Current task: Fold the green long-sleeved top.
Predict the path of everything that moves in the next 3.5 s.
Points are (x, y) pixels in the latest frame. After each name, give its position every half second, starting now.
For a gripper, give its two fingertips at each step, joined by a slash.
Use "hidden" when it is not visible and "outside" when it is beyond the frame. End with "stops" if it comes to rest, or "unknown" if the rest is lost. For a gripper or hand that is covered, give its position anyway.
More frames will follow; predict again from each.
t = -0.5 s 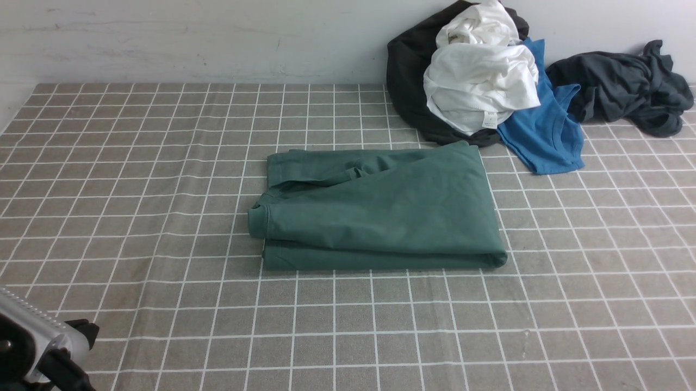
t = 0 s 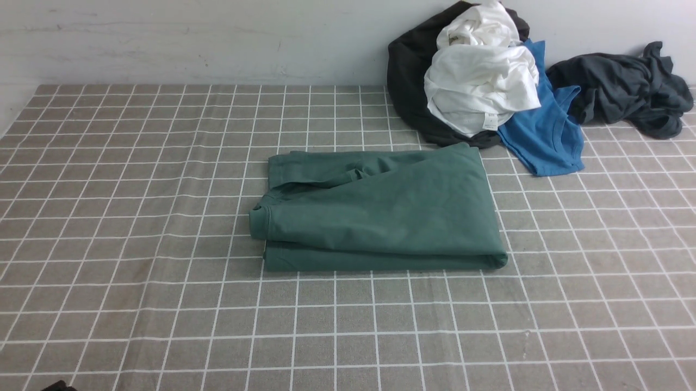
robot's left gripper: outside (41, 348)/(41, 348) outside outside stops

